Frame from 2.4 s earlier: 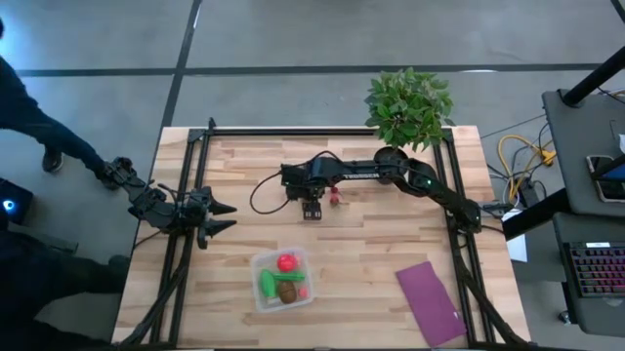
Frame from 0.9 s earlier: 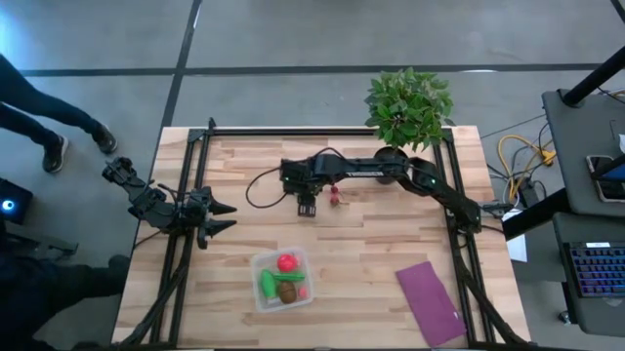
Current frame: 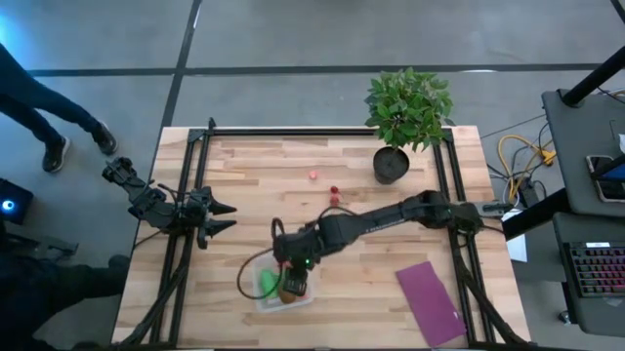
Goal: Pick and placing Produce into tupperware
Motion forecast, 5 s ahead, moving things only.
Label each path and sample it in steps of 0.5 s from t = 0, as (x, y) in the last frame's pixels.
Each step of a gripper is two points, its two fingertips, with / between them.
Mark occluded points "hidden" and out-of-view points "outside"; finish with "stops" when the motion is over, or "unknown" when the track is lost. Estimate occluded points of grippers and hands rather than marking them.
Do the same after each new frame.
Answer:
robot's right gripper: (288, 275)/(290, 266) (285, 284)/(288, 274) (285, 270)/(292, 254) (321, 223)/(330, 209) (336, 203)/(347, 192) (326, 204)/(338, 195) (328, 204)/(339, 196) (329, 203)/(337, 197) (331, 203)/(338, 198) (327, 208)/(334, 203) (297, 261)/(303, 255)

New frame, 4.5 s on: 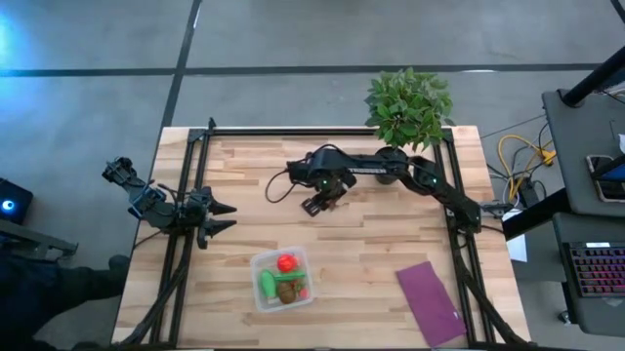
reddish fruit with stem: (331, 204) hidden hidden (293, 276) (294, 276) (294, 276) (294, 276) (294, 276) (294, 276) (294, 276) hidden
robot's right gripper: (327, 208)/(334, 203) (297, 261)/(303, 255) (284, 284)/(291, 279) (279, 261)/(289, 253) (322, 191)/(332, 182) (330, 192)/(338, 182) (335, 193)/(342, 184) (332, 193)/(338, 185) (334, 192)/(337, 188) (321, 208)/(323, 204) (295, 259)/(297, 255)

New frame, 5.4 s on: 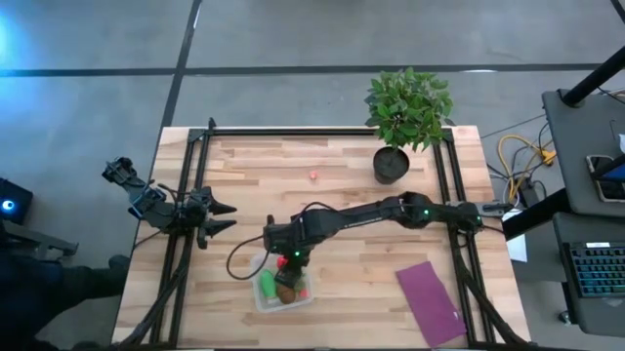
robot's right gripper: (289, 279)/(292, 273) (287, 225)/(297, 217) (303, 171)/(312, 163) (309, 176)/(317, 167) (310, 175)/(318, 168) (314, 177)/(322, 170) (310, 175)/(319, 170) stops

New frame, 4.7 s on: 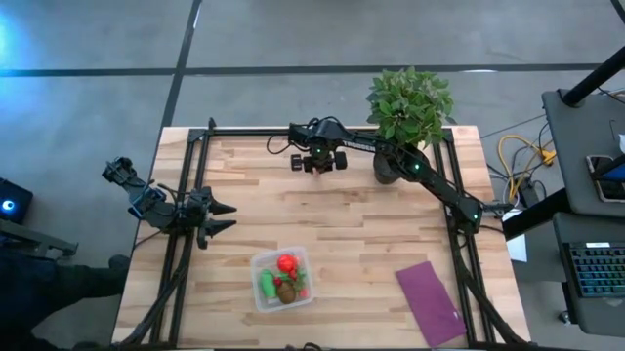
small pink fruit: (315, 173) (314, 174) hidden hidden hidden (298, 291) stops
robot's right gripper: (312, 174)/(319, 173) (312, 174)/(317, 174) (301, 180)/(305, 180) (285, 231)/(289, 228) (285, 286)/(289, 282) (261, 280)/(270, 270) (253, 275)/(254, 260) (283, 278)/(286, 263) (279, 300)/(277, 284) (323, 261)/(320, 247) (384, 219)/(378, 205)

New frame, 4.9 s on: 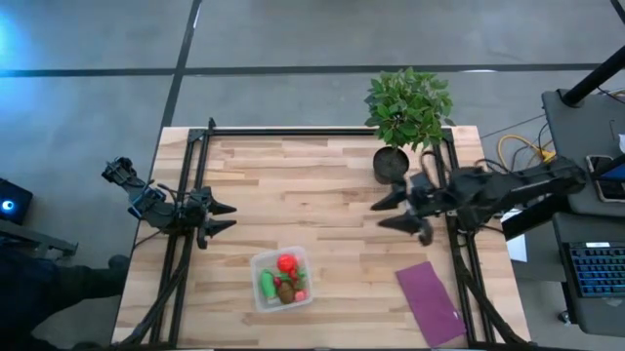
robot's right gripper: (374, 225)/(368, 211) (397, 211)/(392, 196) (410, 212)/(404, 197) (415, 213)/(409, 199) (406, 214)/(401, 201) stops

